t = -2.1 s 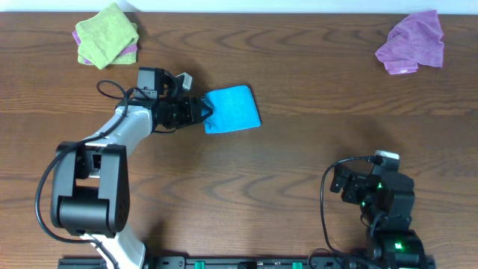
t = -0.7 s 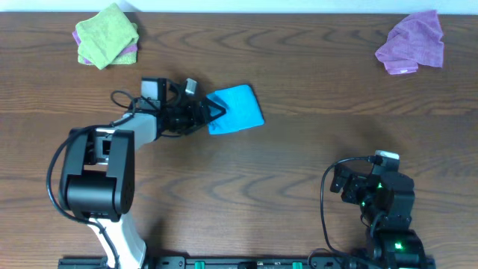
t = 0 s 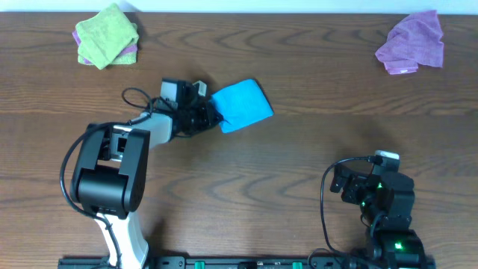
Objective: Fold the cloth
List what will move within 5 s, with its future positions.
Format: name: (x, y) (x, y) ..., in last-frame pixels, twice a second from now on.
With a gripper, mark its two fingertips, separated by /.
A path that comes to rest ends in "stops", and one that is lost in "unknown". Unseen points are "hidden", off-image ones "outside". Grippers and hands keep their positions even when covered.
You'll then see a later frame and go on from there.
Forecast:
blue folded cloth: (241, 105) (223, 83) (217, 86) (180, 58) (143, 30) (126, 15) (116, 8) (110, 6) (107, 11) (106, 22) (105, 25)
robot's left gripper: (221, 119)/(221, 119) (205, 89)/(205, 89) (197, 92)/(198, 92) (169, 57)/(169, 57) (138, 23)/(139, 23) (102, 2)/(103, 3) (109, 7)/(110, 7) outside (105, 17)/(105, 17) (98, 34)/(99, 34) (93, 45)/(112, 44)

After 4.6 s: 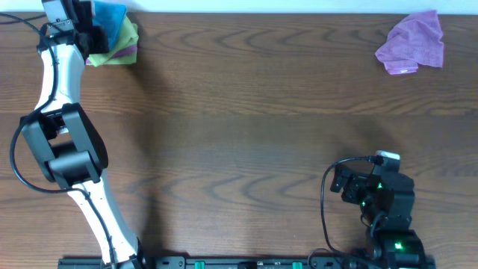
blue folded cloth: (105, 24) (105, 26) (104, 28) (104, 29) (105, 29) (101, 32) (102, 30) (101, 30) stops
robot's left gripper: (100, 38)/(101, 38) (92, 45)/(113, 44) (94, 44)/(113, 42) (94, 8)/(95, 8) (101, 25)/(101, 25) (101, 38)/(102, 38) (103, 30)/(103, 30) (110, 15)/(111, 15) (149, 39)/(150, 39) (124, 145)/(125, 145) (89, 194)/(121, 182)

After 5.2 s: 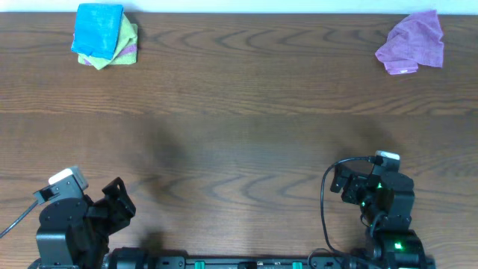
robot's left gripper: (88, 183)/(118, 170) (61, 185)/(103, 164) (79, 172)/(113, 154) (97, 173)/(127, 156) (98, 166)/(134, 155) (98, 161)/(139, 160) stops
robot's right gripper: (338, 164)/(373, 173) (338, 164)/(373, 173) (338, 164)/(373, 173) (338, 164)/(373, 173) (337, 164)/(373, 173) (337, 164)/(373, 173) (337, 164)/(373, 173) (344, 164)/(383, 170) stops

